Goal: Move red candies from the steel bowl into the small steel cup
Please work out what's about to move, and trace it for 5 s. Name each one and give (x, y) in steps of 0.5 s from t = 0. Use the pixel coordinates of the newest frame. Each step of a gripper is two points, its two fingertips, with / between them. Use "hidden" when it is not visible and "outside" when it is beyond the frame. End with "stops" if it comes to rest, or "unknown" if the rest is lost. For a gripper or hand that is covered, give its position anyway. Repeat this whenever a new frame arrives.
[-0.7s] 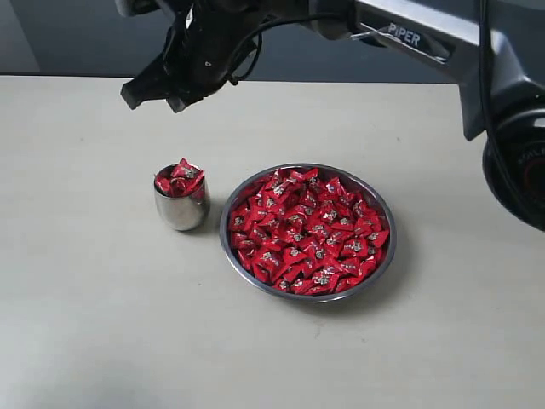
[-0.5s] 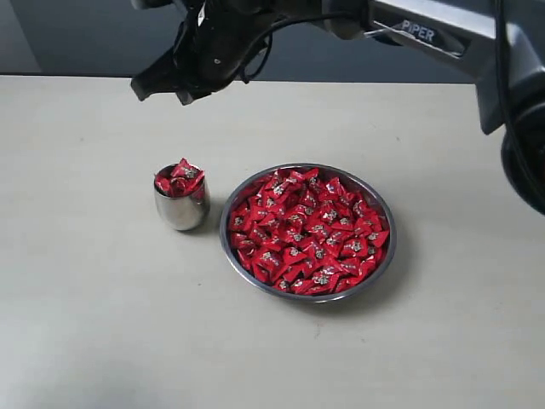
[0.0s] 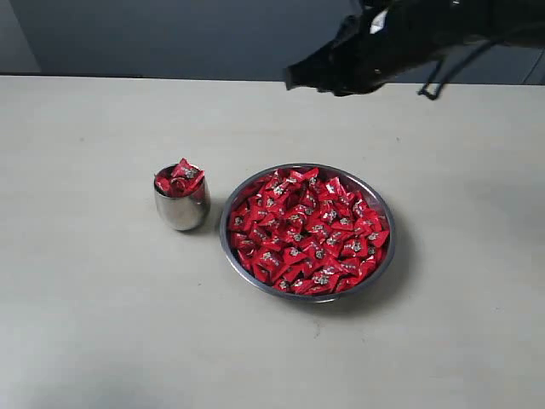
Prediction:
robot's right gripper: (310, 86)/(310, 86) (440, 83)/(441, 83) (537, 105)/(538, 105) outside outside outside outside stops

